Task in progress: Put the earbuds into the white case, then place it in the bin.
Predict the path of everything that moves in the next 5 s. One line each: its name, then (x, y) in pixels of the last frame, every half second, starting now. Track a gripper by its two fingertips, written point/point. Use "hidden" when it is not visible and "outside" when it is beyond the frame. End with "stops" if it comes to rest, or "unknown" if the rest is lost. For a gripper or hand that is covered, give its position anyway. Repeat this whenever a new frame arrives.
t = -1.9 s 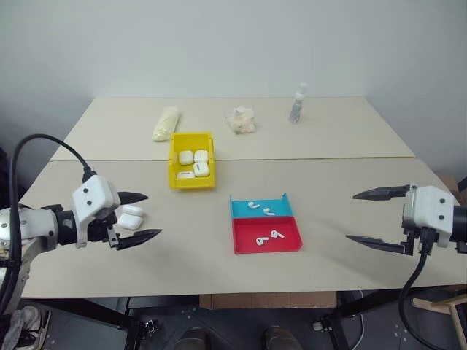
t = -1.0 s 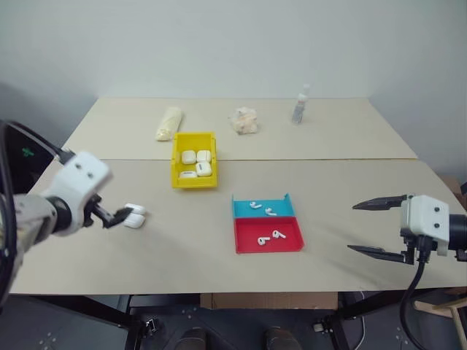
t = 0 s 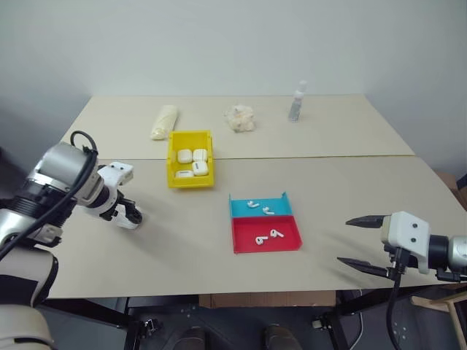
white earbud charging case: (131, 217) (128, 218) (128, 218) (126, 215) (181, 192) (206, 188) (205, 198) (204, 203) stops
left gripper: (120, 206)/(140, 220) (119, 211)/(145, 222) (119, 212)/(143, 225) (119, 209)/(140, 222) (174, 186)/(196, 203) (200, 181)/(223, 201) (198, 190)/(221, 209) (197, 195)/(218, 214) (197, 196)/(218, 215) stops
right gripper: (345, 223)/(336, 257) (349, 225)/(339, 259) (350, 224)/(338, 257) (348, 220)/(337, 254) (308, 209)/(310, 247) (279, 212)/(287, 248) (264, 222)/(272, 246) (258, 230)/(265, 246) (257, 233)/(263, 245) (258, 236)/(261, 243) (258, 236)/(260, 242)

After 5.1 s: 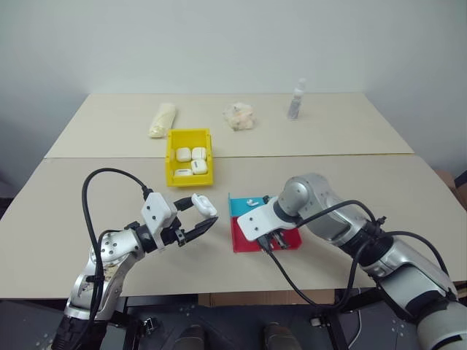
white earbud charging case: (204, 206) (220, 206) (239, 206) (244, 207) (246, 208) (248, 208) (245, 210) (212, 222) (205, 230) (204, 238) (204, 238)
white earbud: hidden hidden (267, 158) (258, 178) (252, 188) (252, 192) (249, 200) (214, 214) (207, 222) (205, 230) (205, 230)
left gripper: (198, 199)/(218, 217) (217, 195)/(235, 222) (239, 191)/(255, 227) (243, 191)/(259, 229) (246, 191)/(261, 230) (247, 192)/(262, 230) (244, 194)/(257, 230) (210, 209)/(223, 239) (204, 219)/(217, 246) (202, 226)/(216, 252) (202, 226)/(216, 252)
right gripper: (258, 236)/(260, 242) (260, 199)/(260, 209) (262, 152)/(260, 167) (253, 170)/(252, 186) (248, 180)/(248, 195) (247, 186)/(247, 200) (249, 189)/(248, 207) (256, 182)/(257, 196) (247, 192)/(251, 203) (242, 198)/(247, 206) (242, 199)/(246, 206)

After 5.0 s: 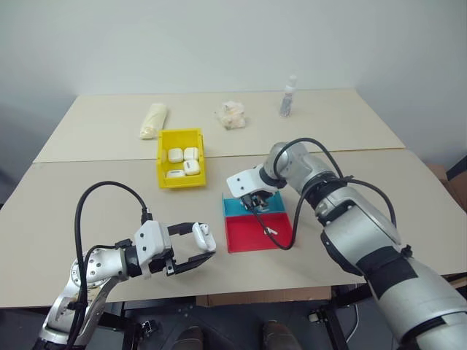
white earbud charging case: (204, 238) (204, 238) (204, 239) (205, 236) (220, 212) (242, 205) (246, 204) (244, 203) (246, 208) (260, 203) (260, 204)
white earbud: (205, 230) (205, 230) (205, 231) (206, 227) (223, 203) (245, 196) (250, 195) (248, 194) (249, 200) (264, 194) hidden
white earbud: (246, 203) (246, 203) (246, 203) (247, 202) (270, 135) (271, 174) (252, 200) (251, 208) (252, 214) hidden hidden
left gripper: (202, 226)/(216, 252) (202, 227)/(216, 253) (202, 227)/(215, 254) (203, 223)/(217, 249) (218, 200)/(234, 229) (239, 192)/(256, 224) (243, 192)/(260, 224) (242, 191)/(258, 223) (244, 194)/(258, 225) (260, 189)/(271, 220) (259, 191)/(269, 220)
right gripper: (242, 199)/(246, 206) (242, 199)/(246, 206) (242, 200)/(245, 206) (243, 199)/(246, 205) (269, 130)/(265, 142) (270, 168)/(265, 182) (252, 192)/(248, 206) (251, 199)/(247, 214) (269, 188)/(263, 214) (243, 206)/(243, 209) (249, 206)/(249, 209)

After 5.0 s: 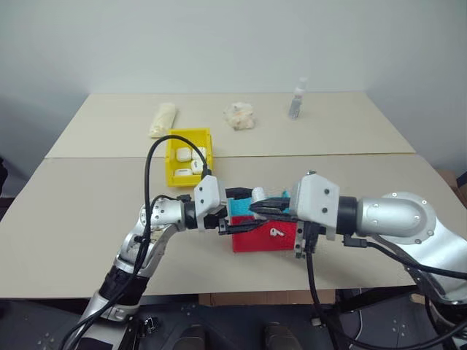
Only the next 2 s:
white earbud charging case: (260, 204) (253, 172) hidden hidden (185, 163)
left gripper: (259, 191)/(269, 220) (247, 161)/(263, 185) (182, 151)/(206, 153) (207, 139)/(232, 155) (192, 179)/(201, 215)
right gripper: (249, 206)/(249, 209) (267, 169)/(267, 171) (274, 184)/(274, 187) (290, 201)/(290, 203) (371, 214)/(371, 216)

